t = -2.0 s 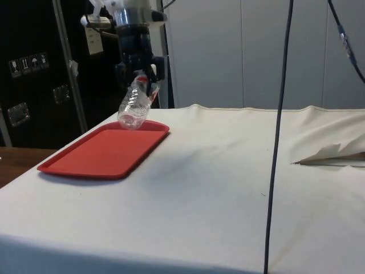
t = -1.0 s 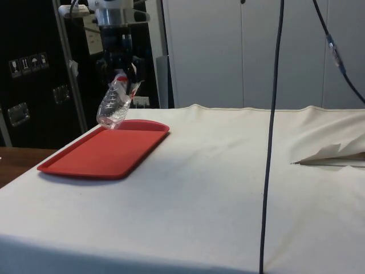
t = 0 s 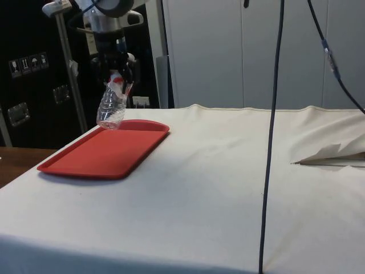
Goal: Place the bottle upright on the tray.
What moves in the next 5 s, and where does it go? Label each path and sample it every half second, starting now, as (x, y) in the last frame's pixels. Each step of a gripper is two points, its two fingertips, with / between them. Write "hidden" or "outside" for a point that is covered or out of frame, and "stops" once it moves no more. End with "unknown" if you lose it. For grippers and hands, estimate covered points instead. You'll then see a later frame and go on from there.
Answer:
clear plastic bottle with red label: (117, 93) (116, 91) (115, 90) (114, 88) (111, 89) (109, 92) (107, 97) (107, 101) (108, 108) (110, 112) (111, 114)
black robot gripper: (111, 90)/(124, 92) (111, 89)/(123, 91) (110, 88)/(123, 90) (109, 87)/(121, 89) (106, 88)/(119, 90) (105, 90)/(117, 92) (102, 95)/(114, 97) (102, 100)/(114, 101) (103, 106)/(116, 107) (105, 110)/(117, 111) (105, 112)/(119, 113)

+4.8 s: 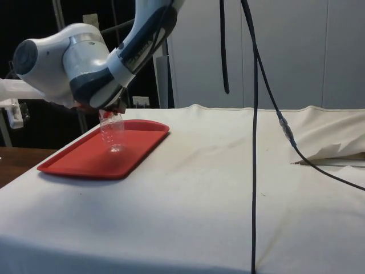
black robot gripper: (106, 112)/(118, 113) (104, 112)/(120, 113) (102, 110)/(121, 112) (99, 109)/(122, 110) (96, 106)/(121, 108) (93, 102)/(118, 104) (91, 96)/(116, 97) (88, 89)/(113, 90) (86, 81)/(111, 82) (84, 71)/(108, 72) (83, 64)/(107, 65)

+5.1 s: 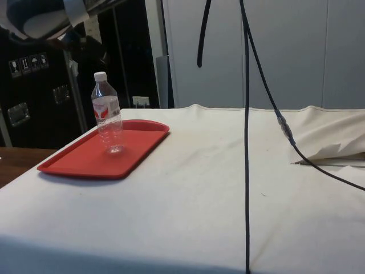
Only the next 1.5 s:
black robot gripper: (83, 62)/(107, 63) (83, 58)/(107, 59) (86, 58)/(110, 59) (90, 59)/(112, 60)

